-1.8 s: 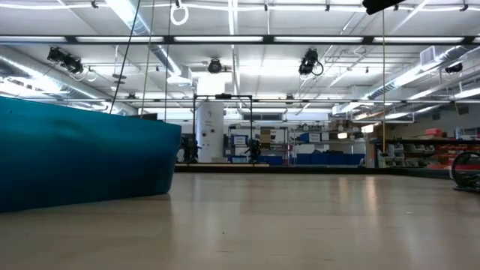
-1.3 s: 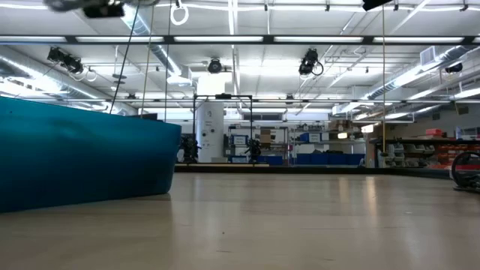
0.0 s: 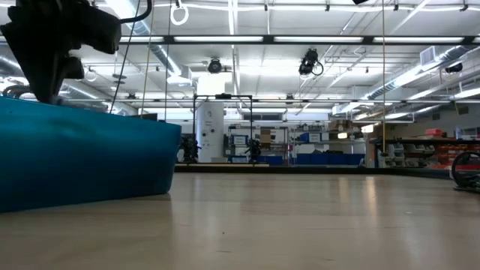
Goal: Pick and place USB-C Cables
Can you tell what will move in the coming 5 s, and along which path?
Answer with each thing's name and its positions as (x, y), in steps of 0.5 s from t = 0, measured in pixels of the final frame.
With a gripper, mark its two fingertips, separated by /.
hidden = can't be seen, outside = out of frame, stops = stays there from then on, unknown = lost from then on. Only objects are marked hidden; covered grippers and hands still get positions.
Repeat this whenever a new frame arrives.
black bundled cable: (469, 173) (469, 173) (469, 173) (469, 173) (469, 173) (469, 173) (469, 173) (470, 173) (466, 175) (415, 149) (328, 70)
robot's left gripper: (48, 105)/(44, 101) (59, 107)/(51, 94) (181, 25)/(176, 4) (244, 65)/(247, 57) (264, 64)/(266, 54) (254, 56)/(256, 49) (253, 54)/(254, 46) (254, 53)/(254, 45) (253, 54)/(254, 46) (234, 48)/(233, 39) (220, 22)/(214, 13)
robot's right gripper: outside/(354, 3) outside/(354, 3) (358, 15)/(357, 23) (408, 40)/(394, 53) outside/(463, 105) outside/(468, 149) outside/(468, 175) outside/(457, 185) outside/(469, 192) (431, 164)/(426, 163) (294, 62)/(293, 62)

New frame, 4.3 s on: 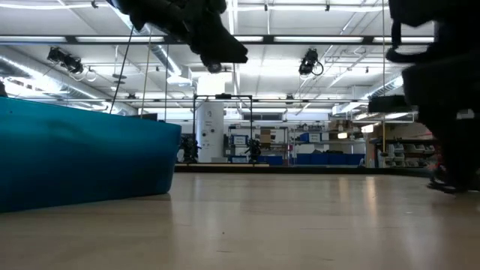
black bundled cable: (457, 175) (353, 109) (289, 12) (283, 6) (282, 8) (278, 10) (275, 11) (254, 41) (201, 65) (116, 78) (40, 90)
robot's left gripper: (246, 59)/(245, 52) (219, 29)/(215, 17) outside outside outside outside outside (245, 14)/(244, 14) (214, 19)/(213, 18) (111, 30)/(110, 27) (49, 91)/(48, 90)
robot's right gripper: (468, 186)/(465, 186) (346, 110)/(344, 110) (276, 2)/(275, 3) outside outside (264, 2)/(264, 3) (265, 3)/(264, 4) (267, 2)/(266, 5) (350, 61)/(342, 61) (331, 105)/(323, 96) (329, 107)/(321, 97)

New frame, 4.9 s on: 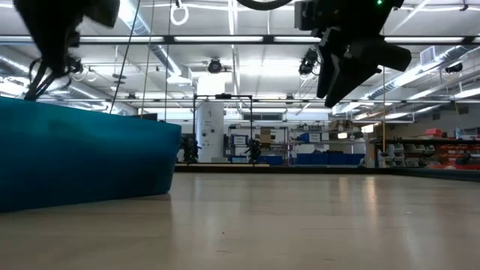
black bundled cable: (42, 87) (31, 103) (27, 97) hidden hidden hidden hidden hidden hidden hidden hidden
blue plastic bin: (81, 155) (81, 155) (81, 155) (81, 155) (81, 155) (81, 155) (81, 155) (81, 155) (81, 155) (87, 155) (106, 156)
robot's left gripper: (60, 75)/(59, 73) (48, 102)/(45, 97) (45, 92)/(34, 71) (72, 58)/(63, 32) (55, 59)/(44, 37) (77, 55)/(63, 43) (36, 34)/(12, 21) outside outside outside outside
robot's right gripper: (328, 107)/(320, 98) (330, 107)/(320, 98) (329, 108)/(320, 100) (340, 111)/(331, 105) (307, 87)/(297, 89) (221, 69)/(227, 80) (161, 98)/(170, 104) (166, 123)/(177, 129) (164, 123)/(177, 129) (160, 140)/(173, 145) (202, 163)/(207, 162)

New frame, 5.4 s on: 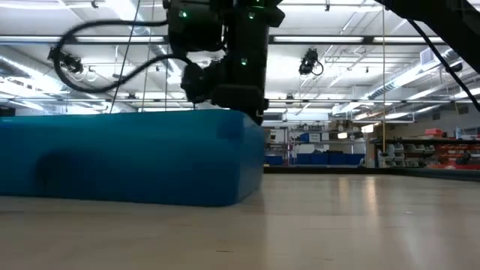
blue plastic bin: (127, 157) (165, 158) (203, 159) (234, 160) stops
robot's right gripper: (240, 166)/(241, 166) (269, 162)/(269, 162) (274, 159)/(274, 159) (285, 157)/(285, 157) (284, 157)/(284, 157) (283, 157)/(283, 157) (283, 158)/(283, 158) (283, 158)/(282, 158) (286, 158)/(284, 155) (269, 111)/(268, 109) (299, 31)/(298, 36)

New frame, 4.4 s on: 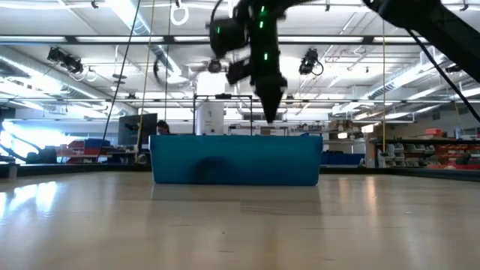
robot's left gripper: outside outside (204, 5)/(204, 0) (159, 100)/(159, 100) (142, 147)/(140, 148) (158, 149)/(157, 148) (160, 149)/(158, 147) (147, 149)/(144, 149) (142, 119)/(138, 116) (201, 33)/(198, 26) (193, 33)/(192, 33)
robot's right gripper: (271, 126)/(270, 123) (292, 46)/(292, 50) (333, 16)/(330, 24) (373, 114)/(366, 114) (350, 134)/(347, 134) (334, 145)/(331, 144) (328, 150)/(325, 150) (330, 152)/(327, 151) (330, 122)/(327, 123) (304, 37)/(301, 45) (347, 29)/(347, 29)

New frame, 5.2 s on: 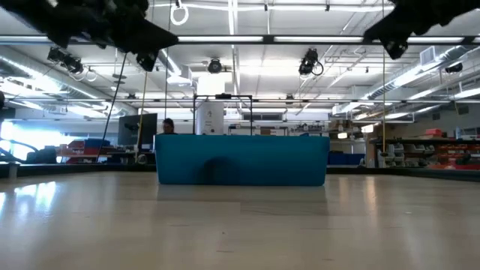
robot's left gripper: (178, 39)/(178, 39) (152, 57)/(152, 57) (143, 60)/(143, 60) (142, 60)/(142, 60) (142, 68)/(142, 68) (146, 73)/(146, 73) (139, 76)/(139, 76) (123, 61)/(123, 61) (118, 66)/(117, 66) (118, 63)/(118, 63) (118, 61)/(118, 61)
robot's right gripper: (362, 34)/(362, 34) (372, 54)/(372, 55) (370, 68)/(370, 68) (375, 72)/(375, 72) (379, 70)/(379, 71) (376, 70)/(376, 70) (376, 72)/(375, 72) (376, 72)/(375, 73) (377, 73)/(376, 73) (375, 81)/(374, 81) (375, 80)/(374, 81)

